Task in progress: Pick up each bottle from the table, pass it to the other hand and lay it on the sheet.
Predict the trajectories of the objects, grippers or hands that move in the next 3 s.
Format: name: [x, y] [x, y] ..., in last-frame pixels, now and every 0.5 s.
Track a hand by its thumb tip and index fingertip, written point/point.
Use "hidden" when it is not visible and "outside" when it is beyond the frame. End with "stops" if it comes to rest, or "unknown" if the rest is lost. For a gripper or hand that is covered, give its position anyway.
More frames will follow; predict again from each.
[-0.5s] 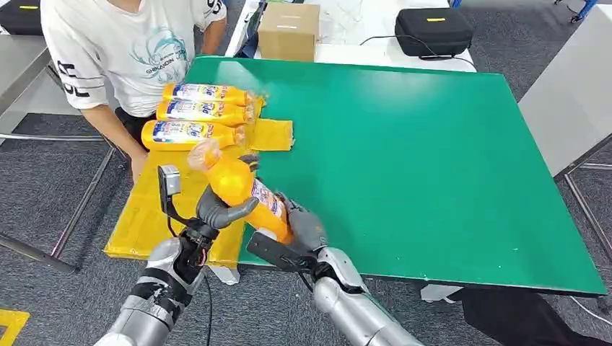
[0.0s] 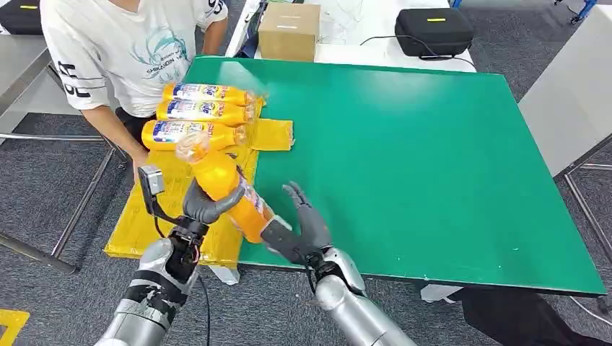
orange drink bottle: [228, 191] [211, 189] [196, 191] [196, 198] stops
left robot hand: [243, 188]/[233, 157] [228, 195]/[230, 166] [214, 205]/[227, 179] [214, 212]/[228, 186] [221, 212]/[235, 176] [226, 206]/[222, 159] [230, 200]/[209, 141]
right robot hand: [258, 223]/[285, 186] [273, 211]/[307, 165] [285, 201]/[325, 147] [283, 211]/[320, 158] [277, 214]/[313, 162] [277, 207]/[314, 154] [277, 200]/[315, 146]

